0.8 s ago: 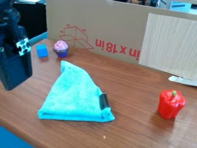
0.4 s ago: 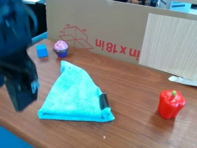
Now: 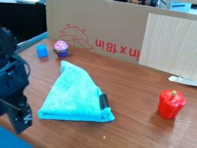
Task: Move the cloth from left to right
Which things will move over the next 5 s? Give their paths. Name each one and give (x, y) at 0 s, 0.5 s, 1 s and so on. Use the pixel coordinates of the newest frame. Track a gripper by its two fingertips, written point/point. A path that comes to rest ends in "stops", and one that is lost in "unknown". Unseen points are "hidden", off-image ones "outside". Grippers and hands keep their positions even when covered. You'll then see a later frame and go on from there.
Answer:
turquoise folded cloth: (75, 95) (75, 95) (75, 95) (76, 95) (77, 94) (91, 86) (106, 79) (100, 86) (68, 107) (54, 117) (72, 98)
black robot gripper: (0, 119)/(18, 133) (20, 103)/(40, 112) (39, 92)/(60, 99) (50, 94)/(70, 101) (57, 98)/(76, 106) (72, 90)/(91, 96) (88, 83)/(107, 88) (80, 92)/(100, 98) (45, 113)/(66, 121) (32, 120)/(53, 129) (51, 102)/(72, 109)

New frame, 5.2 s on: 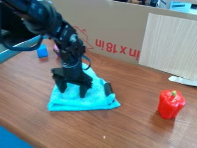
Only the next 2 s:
turquoise folded cloth: (82, 88) (98, 78) (93, 87) (74, 109) (66, 119)
black robot gripper: (62, 93)/(82, 98) (81, 83)/(100, 87) (74, 92)/(94, 97) (53, 112)/(73, 122) (44, 123)/(65, 134)

